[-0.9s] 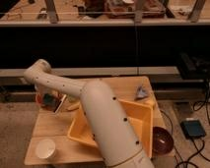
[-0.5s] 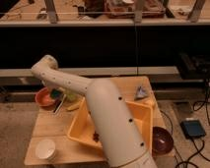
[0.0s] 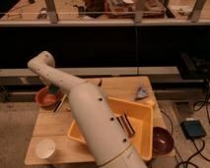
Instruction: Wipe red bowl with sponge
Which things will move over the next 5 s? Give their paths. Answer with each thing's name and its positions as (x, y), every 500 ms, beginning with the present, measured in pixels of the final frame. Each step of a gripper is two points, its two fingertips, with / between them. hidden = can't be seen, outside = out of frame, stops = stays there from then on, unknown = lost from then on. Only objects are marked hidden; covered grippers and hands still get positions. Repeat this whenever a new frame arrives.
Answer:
green sponge: (53, 89) (46, 92) (43, 96) (49, 96) (53, 93) (54, 88) (49, 89) (42, 96) (43, 100) (51, 96) (53, 92)
robot's right gripper: (54, 87)/(50, 86) (46, 89)/(43, 89) (43, 93)/(39, 93) (48, 95)/(44, 95) (53, 90)/(49, 90) (55, 85)/(51, 85) (48, 86)/(45, 86) (38, 93)/(34, 94) (41, 98)/(37, 99) (52, 94)/(48, 94) (53, 89)/(50, 89)

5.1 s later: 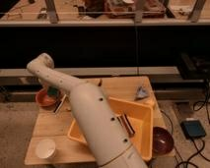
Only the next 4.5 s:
green sponge: (53, 92) (47, 92) (42, 95) (45, 102) (56, 97) (53, 90) (46, 91) (40, 94) (42, 99) (52, 98)
robot's right gripper: (53, 89)/(49, 89) (47, 89)/(43, 89) (42, 93)/(38, 93) (44, 100)/(40, 100) (55, 95)/(51, 95) (53, 87)/(50, 88) (46, 88)/(43, 88) (39, 92)/(35, 93) (40, 98)/(36, 98) (51, 96)/(47, 96)

